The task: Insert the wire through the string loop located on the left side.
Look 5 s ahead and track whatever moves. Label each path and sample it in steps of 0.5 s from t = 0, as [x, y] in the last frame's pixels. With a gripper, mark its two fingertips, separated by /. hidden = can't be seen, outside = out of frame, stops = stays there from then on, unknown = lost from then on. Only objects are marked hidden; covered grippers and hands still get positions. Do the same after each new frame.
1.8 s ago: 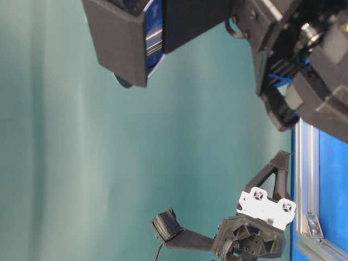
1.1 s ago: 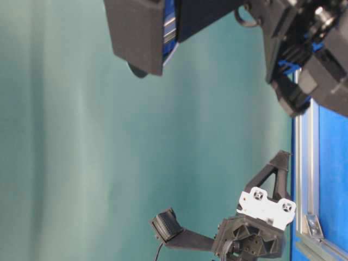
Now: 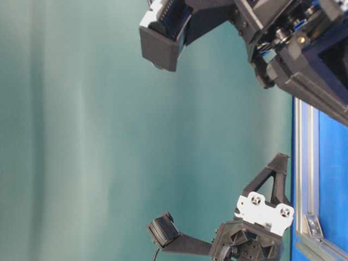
left gripper: [287, 156]/[283, 154] [287, 156]/[283, 154] [287, 156]/[283, 154] [287, 156]/[283, 154] [287, 156]/[283, 154] [287, 156]/[283, 154] [287, 156]/[283, 154] [287, 156]/[283, 154] [287, 156]/[283, 154] [287, 157]/[283, 155] [286, 164]/[283, 163]

